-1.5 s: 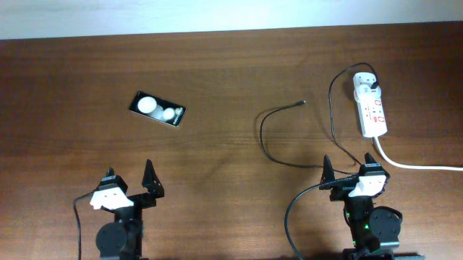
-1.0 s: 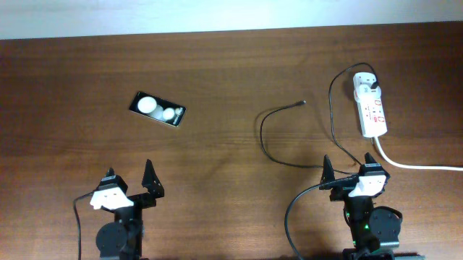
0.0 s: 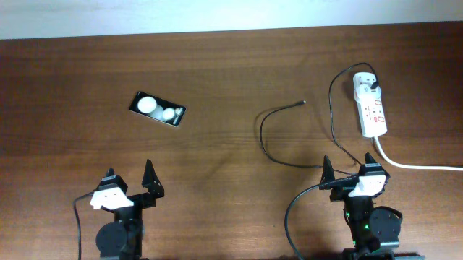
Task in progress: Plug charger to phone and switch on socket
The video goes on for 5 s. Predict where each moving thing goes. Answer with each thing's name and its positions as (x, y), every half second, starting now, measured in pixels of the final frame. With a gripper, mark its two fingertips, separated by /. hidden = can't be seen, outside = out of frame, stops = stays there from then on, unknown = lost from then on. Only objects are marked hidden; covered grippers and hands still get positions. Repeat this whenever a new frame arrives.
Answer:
robot's left gripper: (112, 171)/(147, 162) (112, 171)/(147, 162) (112, 171)/(147, 162) (112, 171)/(147, 162) (112, 171)/(147, 162) (112, 171)/(147, 162) (112, 174)/(148, 165) (101, 163)/(140, 151) (109, 158)/(149, 146) (112, 156)/(147, 135) (118, 115)/(144, 86)

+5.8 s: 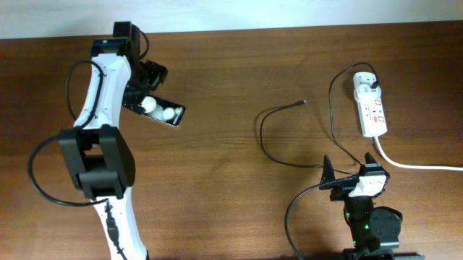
black phone: (158, 109) (158, 109) (158, 109) (158, 109) (158, 109) (158, 109) (159, 109) (159, 110) (153, 92) (152, 89) (148, 72)
robot's left gripper: (145, 112)/(162, 85) (147, 112)/(163, 85) (151, 120)/(166, 94) (150, 122)/(165, 97) (151, 121)/(167, 97) (154, 120)/(169, 99) (153, 119)/(166, 101) (153, 118)/(166, 101) (144, 100)/(161, 84) (142, 96)/(161, 80) (132, 74)/(155, 56)

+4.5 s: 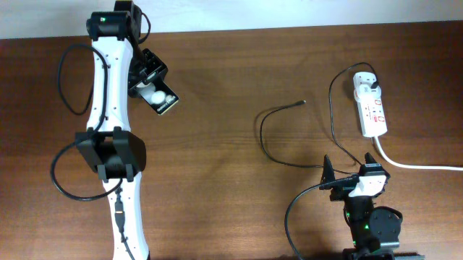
black phone: (152, 89) (148, 72) (143, 125) (159, 154) (201, 151) (221, 150) (223, 148) stops
robot's left gripper: (142, 96)/(161, 80) (132, 74)/(155, 56) (108, 97)/(139, 79) (141, 171)/(165, 154) (196, 166)/(211, 147) (219, 158)/(227, 135) stops
robot's right gripper: (327, 156)/(365, 154) (327, 156)/(365, 154) (327, 156)/(365, 154) (327, 156)/(365, 154) (327, 156)/(366, 154) (327, 156)/(366, 154) (327, 156)/(366, 154) (301, 169)/(316, 165) (265, 166)/(290, 160) (214, 157)/(241, 151) (223, 148)/(226, 148)

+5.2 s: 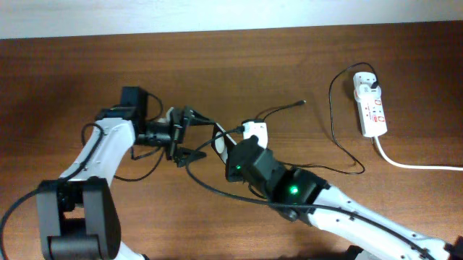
black phone: (226, 149) (254, 150) (247, 147) (246, 152) (246, 155) (245, 158) (244, 159) (230, 145) (207, 148) (198, 150) (198, 149)
robot's left gripper: (208, 155)/(216, 123) (131, 183)/(162, 167) (108, 244)/(146, 225) outside/(138, 247) outside (61, 224)/(102, 203) (74, 211)/(113, 190) (144, 162)/(169, 150) (181, 153)/(185, 127) (199, 149)/(199, 136) (198, 141)/(198, 141)
robot's right gripper: (231, 150)/(232, 150) (275, 153)/(276, 153) (252, 149)/(252, 149) (256, 147)/(257, 147) (257, 151)/(257, 151) (256, 155)/(256, 155) (255, 156)/(255, 156) (255, 138)/(255, 139) (214, 149)/(214, 150) (207, 152)/(208, 152) (208, 149)/(208, 152)

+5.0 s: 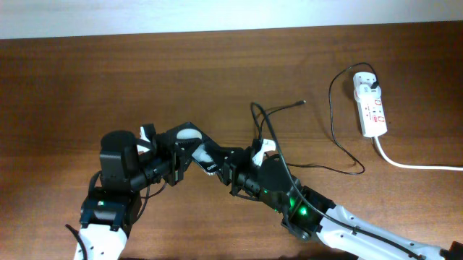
black phone: (198, 149) (183, 141) (207, 149) (214, 152) (214, 153) (217, 157) (219, 142) (215, 125) stops
black charger cable: (318, 130) (318, 130) (318, 130) (319, 130) (322, 131) (328, 131) (335, 146) (318, 159) (312, 159) stops
robot's left gripper: (198, 141)/(198, 141) (182, 136)/(182, 136) (214, 146)/(214, 146) (215, 149)/(215, 148) (215, 149)/(215, 149) (222, 153)/(222, 153) (223, 141)/(223, 141) (216, 117)/(216, 116) (216, 117)/(216, 116) (216, 121)/(216, 121) (216, 120)/(216, 120)
robot's right gripper: (208, 149)/(208, 152) (218, 148)/(227, 155) (294, 115)/(310, 124) (282, 99)/(297, 105) (288, 105)/(292, 107) (297, 105)/(297, 105) (331, 156)/(331, 156) (254, 187)/(254, 187) (240, 181)/(240, 181) stops

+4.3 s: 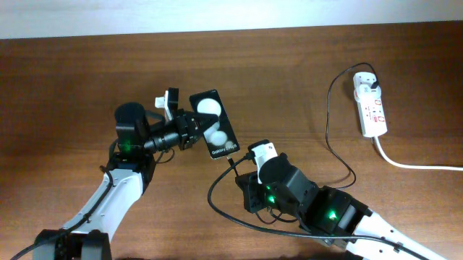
black phone: (215, 124) (214, 125) (213, 126) (213, 127) (213, 129) (213, 129) (213, 129) (215, 130) (216, 129) (221, 131) (241, 125)
robot's left gripper: (216, 117)/(216, 117) (216, 120)/(216, 120) (216, 122)/(216, 122) (215, 121)/(215, 121) (216, 123)/(216, 123) (216, 123)/(216, 123) (216, 123)/(216, 123) (219, 126)/(219, 126) (220, 124)/(220, 124) (227, 127)/(227, 127) (244, 117)/(244, 117)
robot's right gripper: (238, 180)/(238, 180) (237, 180)/(238, 180) (237, 181)/(237, 181) (233, 180)/(233, 179) (237, 181)/(237, 181) (238, 181)/(238, 181) (233, 179)/(233, 179) (226, 178)/(235, 174) (226, 175)/(227, 175) (227, 173)/(234, 171) (294, 198)/(318, 187)

